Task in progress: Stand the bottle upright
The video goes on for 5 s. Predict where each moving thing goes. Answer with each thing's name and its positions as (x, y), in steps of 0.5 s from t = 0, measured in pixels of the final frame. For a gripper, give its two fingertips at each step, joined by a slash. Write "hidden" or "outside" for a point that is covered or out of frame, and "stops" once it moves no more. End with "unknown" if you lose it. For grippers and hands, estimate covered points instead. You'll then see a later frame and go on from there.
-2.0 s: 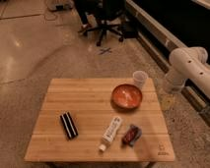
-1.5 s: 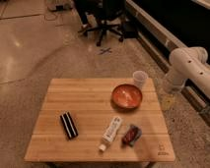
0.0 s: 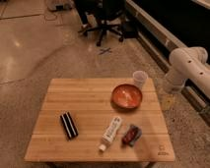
robot's right gripper: (160, 109)/(157, 92) (153, 108)/(148, 90) (145, 119)/(137, 100) (142, 140)/(131, 119) (140, 149)/(126, 128) (139, 149)/(124, 129) (132, 154)/(117, 135) (126, 161)/(110, 143) (122, 159)/(107, 142) (121, 157)/(106, 141) (116, 154)/(101, 140)

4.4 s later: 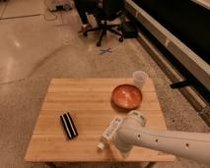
clear plastic bottle with white label and cap: (111, 132) (110, 131) (109, 130) (109, 129) (110, 126) (110, 126) (110, 126) (110, 121) (110, 119) stops
robot's right gripper: (122, 157)/(107, 141) (117, 155)/(102, 140) (114, 152)/(98, 139) (113, 148)/(98, 135) (113, 142)/(98, 129) (113, 139)/(99, 126) (112, 139)/(98, 126) (115, 134)/(102, 121) (113, 128)/(101, 115) (115, 123)/(104, 110) (114, 121)/(104, 108)

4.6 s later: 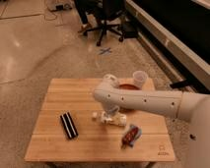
robot's right gripper: (115, 123)/(104, 110) (113, 121)/(103, 108) (111, 122)/(102, 109) (108, 124)/(99, 111) (109, 126)/(100, 113) (106, 122)/(102, 116) (102, 122)/(101, 121) (101, 122)/(100, 121) (100, 119)/(100, 117) (102, 116)/(101, 115) (102, 115)/(102, 114)

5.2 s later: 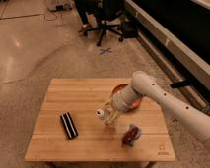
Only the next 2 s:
robot's right gripper: (103, 115)/(102, 114) (103, 115)/(103, 114) (104, 115)/(103, 114) (104, 114)/(104, 112) (106, 111)/(106, 110)

